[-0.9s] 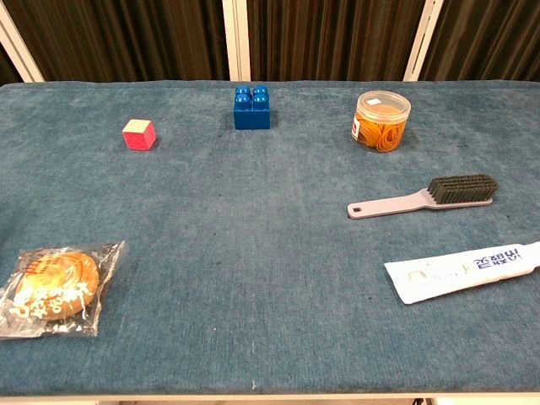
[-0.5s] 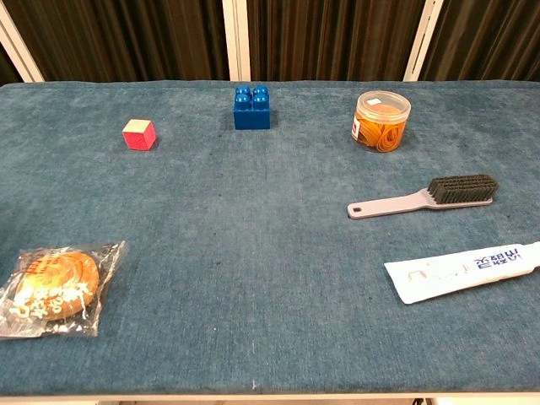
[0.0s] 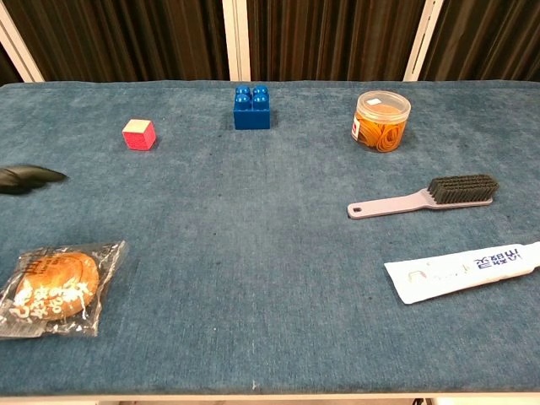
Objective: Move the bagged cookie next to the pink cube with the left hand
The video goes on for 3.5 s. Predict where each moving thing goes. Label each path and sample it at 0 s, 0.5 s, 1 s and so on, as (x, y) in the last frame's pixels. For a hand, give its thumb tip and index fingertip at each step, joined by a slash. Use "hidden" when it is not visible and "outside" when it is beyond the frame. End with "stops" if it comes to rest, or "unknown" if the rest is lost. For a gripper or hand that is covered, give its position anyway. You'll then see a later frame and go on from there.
bagged cookie: (57, 289) (59, 289) (61, 219) (90, 166) (129, 152) (145, 161) stops
left robot hand: (0, 274)/(67, 177) (61, 324)/(111, 219) (76, 231)/(94, 170) (110, 166)/(110, 131) (147, 152)/(142, 118) (156, 169)/(158, 121) (106, 143)/(111, 46) outside

